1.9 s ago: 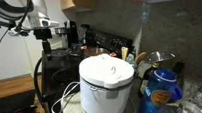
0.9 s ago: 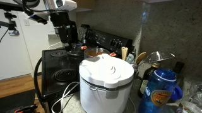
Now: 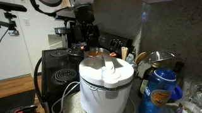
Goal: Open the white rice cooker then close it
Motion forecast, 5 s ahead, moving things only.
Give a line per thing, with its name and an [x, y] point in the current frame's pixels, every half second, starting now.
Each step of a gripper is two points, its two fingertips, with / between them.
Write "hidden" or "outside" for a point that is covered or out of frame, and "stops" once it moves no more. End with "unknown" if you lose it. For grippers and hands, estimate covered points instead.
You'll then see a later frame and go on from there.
white rice cooker lid: [106, 71] [106, 71] [106, 71] [106, 71] [106, 71] [106, 71] [106, 71] [106, 71] [106, 71] [106, 69] [106, 66]
gripper: [88, 51]/[97, 47] [92, 49]/[103, 44] [88, 50]/[101, 45] [83, 54]/[99, 49] [86, 57]/[106, 51] [99, 61]/[119, 56] [103, 59]/[122, 55] [103, 61]/[122, 57] [99, 66]/[118, 63] [102, 68]/[114, 66] [107, 67]/[110, 66]

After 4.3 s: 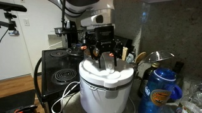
white rice cooker lid: [106, 71] [106, 67] [106, 62] [105, 50] [101, 44] [99, 40] [101, 40] [104, 40] [105, 41] [106, 47] [107, 53]
gripper: [101, 68]/[115, 66] [105, 68]/[112, 67] [110, 62]/[110, 62] [108, 52]/[108, 52] [104, 45]/[104, 45] [102, 41]/[102, 41] [105, 41]/[105, 41] [106, 42]/[106, 42] [108, 43]/[108, 43] [109, 48]/[109, 48] [110, 55]/[110, 55]

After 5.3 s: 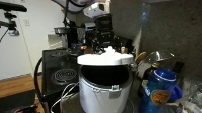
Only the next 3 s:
white rice cooker lid: [106, 59] [104, 67] [104, 72] stops
gripper: [108, 59]/[108, 59] [106, 66]/[106, 66] [100, 68]/[111, 66] [94, 62]/[113, 58] [90, 55]/[111, 51] [88, 50]/[109, 46] [88, 51]/[109, 46]

